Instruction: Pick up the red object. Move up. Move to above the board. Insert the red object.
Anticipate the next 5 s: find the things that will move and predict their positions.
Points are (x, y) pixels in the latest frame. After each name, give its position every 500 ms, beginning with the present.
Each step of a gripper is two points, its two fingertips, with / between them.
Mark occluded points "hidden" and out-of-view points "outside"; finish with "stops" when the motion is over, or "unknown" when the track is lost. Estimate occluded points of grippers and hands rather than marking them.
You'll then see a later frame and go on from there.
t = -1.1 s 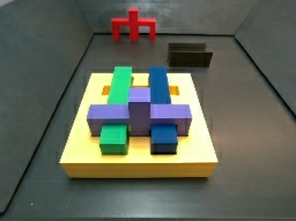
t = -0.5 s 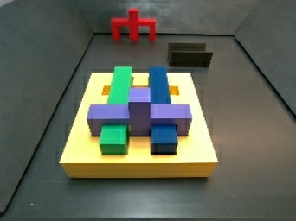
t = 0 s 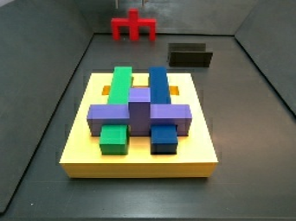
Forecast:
red three-pronged block: (134, 24) (134, 24) (134, 24) (133, 24) (134, 23) (135, 23) (135, 23) (135, 10) (135, 0) hidden hidden
robot gripper: (117, 8)/(143, 7) (120, 11)/(145, 12) (120, 13)/(146, 14) (124, 14)/(142, 15) (128, 14)/(140, 15) (129, 14)/(141, 15) (129, 13)/(141, 14) outside outside outside outside

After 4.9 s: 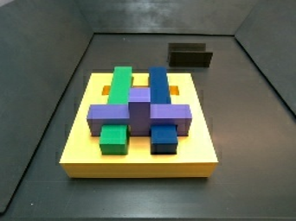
red three-pronged block: hidden (141, 0) (141, 1) (142, 8) (144, 36) (142, 52) (139, 57) (138, 61) (139, 66) (141, 69) (140, 69)
robot gripper: outside outside outside outside (132, 31)/(157, 32) (130, 36)/(154, 38) (128, 42)/(151, 43) (127, 46)/(150, 48) (128, 53)/(151, 54) (130, 56)/(153, 57) (129, 55)/(151, 57)

